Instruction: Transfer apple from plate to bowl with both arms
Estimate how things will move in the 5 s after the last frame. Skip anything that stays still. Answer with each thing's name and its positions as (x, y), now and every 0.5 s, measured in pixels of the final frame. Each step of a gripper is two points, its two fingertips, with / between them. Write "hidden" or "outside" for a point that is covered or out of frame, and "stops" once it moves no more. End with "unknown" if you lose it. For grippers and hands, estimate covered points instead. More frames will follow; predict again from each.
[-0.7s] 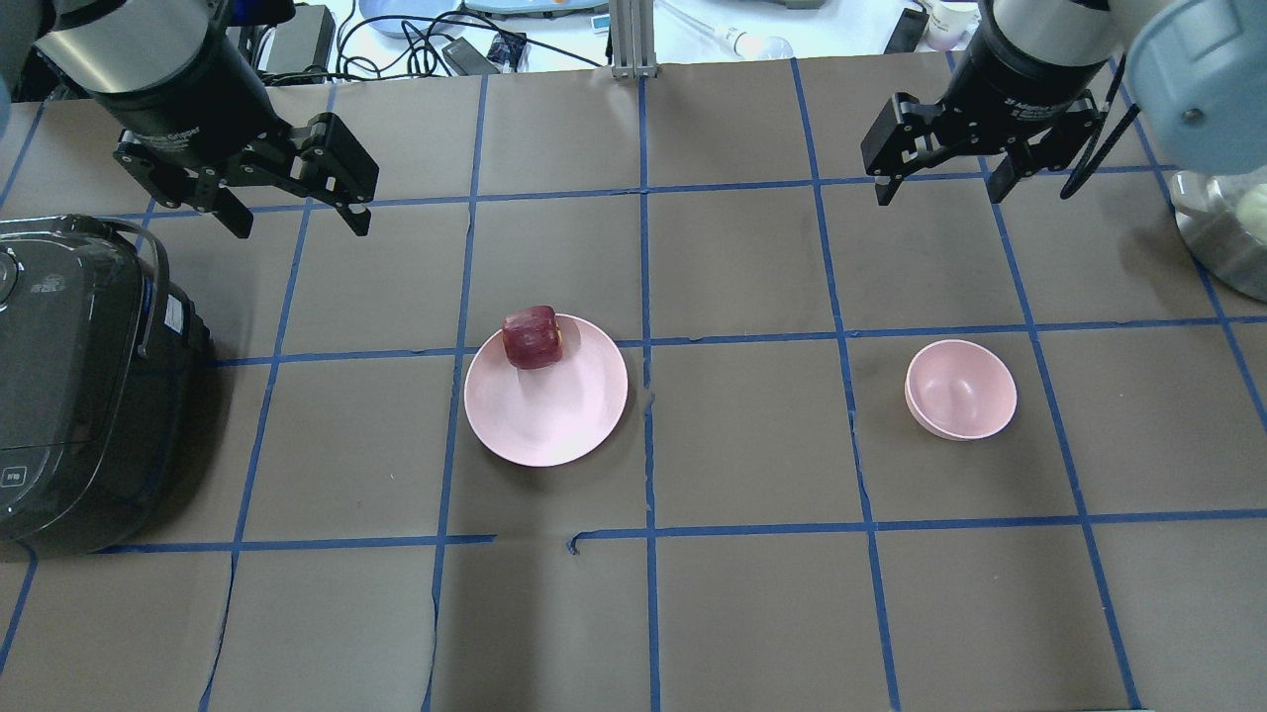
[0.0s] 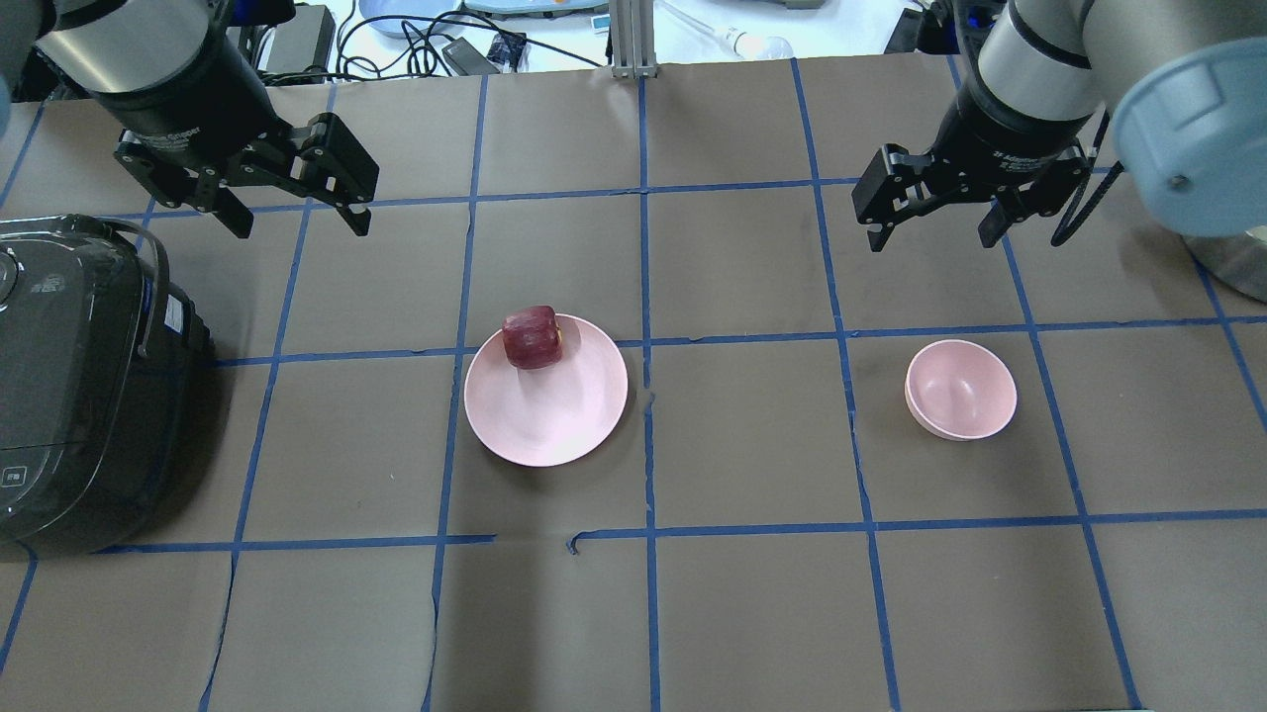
red apple: (531, 336) (531, 336) (531, 336) (531, 336) (531, 336) (531, 336) (531, 336) (521, 315) (527, 292) (547, 273) (568, 255)
small pink bowl: (960, 390) (960, 390) (960, 390) (960, 390) (960, 390) (960, 390) (960, 390) (960, 390) (937, 383) (897, 371) (857, 359)
robot's left gripper: (256, 231)/(363, 227) (255, 231)/(363, 227) (259, 233)/(366, 229) (304, 232)/(401, 215) (420, 268)/(499, 244) (487, 313)/(557, 295) (514, 348)/(574, 333) (491, 327)/(544, 318) (493, 282)/(552, 270) (520, 257)/(585, 235) (540, 264)/(604, 236)
robot's right gripper: (877, 244)/(979, 240) (876, 244)/(977, 241) (874, 242)/(975, 238) (877, 242)/(978, 238) (880, 243)/(980, 240) (955, 259)/(1053, 260) (983, 315)/(1072, 321) (979, 371)/(1058, 380) (972, 385)/(1036, 392) (992, 388)/(1000, 389) (924, 370)/(928, 371)

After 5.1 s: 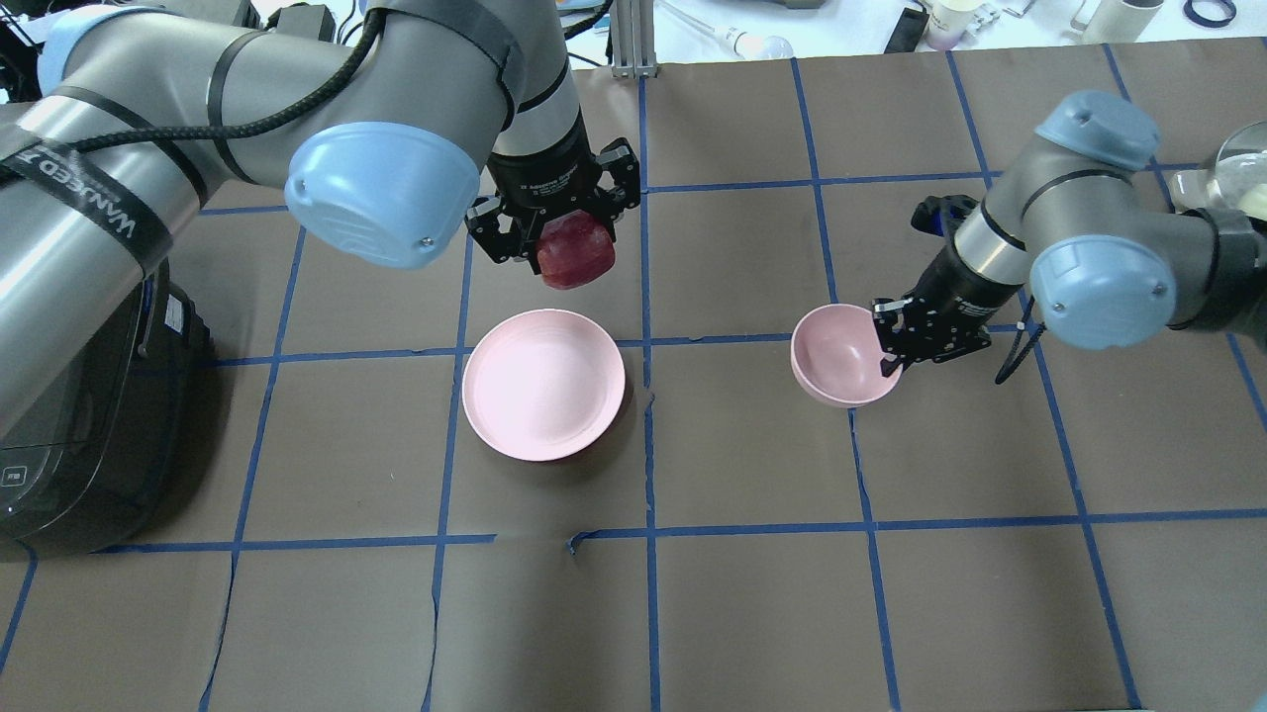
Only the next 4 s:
red apple: (574, 249) (575, 253) (593, 268) (654, 315) (715, 362) (714, 377) (713, 393) (718, 401) (719, 401)
small pink bowl: (845, 356) (774, 378) (722, 394) stops
robot's left gripper: (540, 265)/(605, 237) (541, 268)/(605, 240) (546, 273)/(608, 243) (622, 320)/(673, 277) (693, 384)/(733, 341) (705, 411)/(743, 371) (695, 403)/(751, 355) (627, 282)/(701, 236) (445, 244)/(545, 220)
robot's right gripper: (888, 372)/(892, 373) (777, 399)/(780, 399) (764, 401)/(772, 402) (812, 348)/(869, 351) (926, 276)/(1014, 284) (956, 265)/(1056, 275) (937, 233)/(1040, 243) (886, 217)/(990, 218) (888, 217)/(994, 218)

